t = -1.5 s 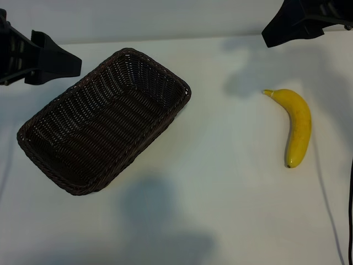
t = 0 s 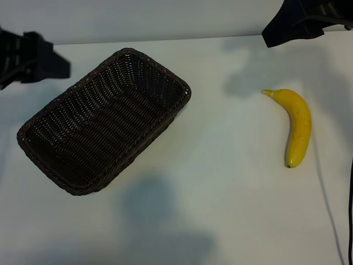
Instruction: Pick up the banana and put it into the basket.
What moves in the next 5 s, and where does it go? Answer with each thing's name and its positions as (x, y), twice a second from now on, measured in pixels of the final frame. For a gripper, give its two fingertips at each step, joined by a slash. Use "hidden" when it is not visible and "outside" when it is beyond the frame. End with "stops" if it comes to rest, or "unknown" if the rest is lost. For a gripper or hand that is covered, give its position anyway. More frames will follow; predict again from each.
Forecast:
dark brown wicker basket: (104, 121) (104, 121) (104, 121) (104, 121) (104, 121) (106, 121) (107, 110) (127, 94) (174, 75) (186, 86) (196, 103)
robot's left gripper: (36, 73)/(66, 70) (12, 143)/(45, 131) outside/(13, 176) outside/(22, 154) (34, 174)/(56, 153) (54, 164)/(59, 159) (51, 153)/(56, 148) (57, 112)/(63, 109) (110, 91)/(115, 89) (128, 90)/(133, 88) (140, 103)/(145, 102)

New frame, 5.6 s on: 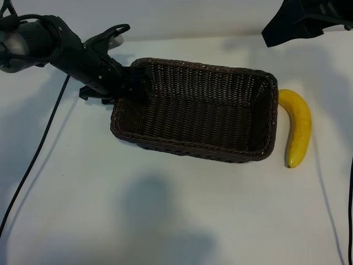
robot's left gripper: (136, 103)/(150, 99) (133, 95)/(154, 88) (122, 84)/(145, 78) (92, 57)/(118, 57) (48, 62)/(76, 63) (60, 71)/(85, 72) stops
robot's right gripper: (269, 38)/(296, 29) (269, 38)/(296, 29) (269, 38)/(296, 29) (269, 38)/(296, 29) (269, 38)/(296, 29) (272, 39)/(299, 29) (304, 63)/(333, 50) (319, 70)/(350, 59) (306, 87)/(335, 77) (292, 100)/(319, 92) (289, 109)/(315, 100)

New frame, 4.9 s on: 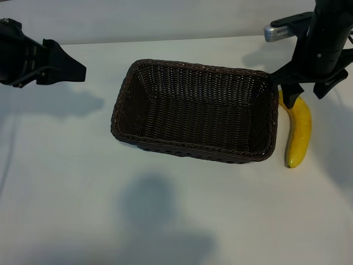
yellow banana: (296, 123) (296, 123) (296, 123) (295, 123) (291, 131) (290, 132) (291, 132) (298, 129) (314, 101) (291, 77) (258, 73)
robot's right gripper: (290, 104)/(316, 96) (287, 126)/(311, 117) (283, 117)/(308, 109) (283, 114)/(308, 107) (282, 124)/(307, 118) (284, 124)/(303, 120) (285, 126)/(302, 122) (291, 121)/(308, 117) (311, 90)/(331, 86) (309, 53)/(330, 49) (248, 69)/(266, 62)

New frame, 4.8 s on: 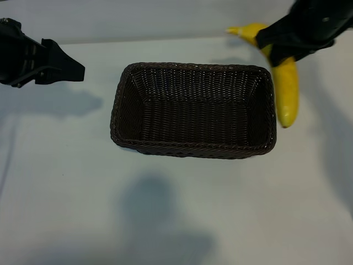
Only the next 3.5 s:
yellow banana: (279, 65) (235, 82) (220, 101) (212, 121) (210, 124) stops
robot's left gripper: (58, 72)/(82, 73) (58, 72)/(82, 73) (58, 72)/(82, 73) (58, 72)/(82, 73) (59, 75)/(82, 76) (52, 69)/(76, 72) (52, 69)/(76, 72) (51, 65)/(76, 68)
robot's right gripper: (274, 61)/(293, 57) (226, 75)/(242, 67) (216, 90)/(231, 83) (210, 92)/(238, 80) (237, 72)/(267, 57) (269, 49)/(302, 32) (275, 45)/(307, 29) (276, 45)/(307, 30)

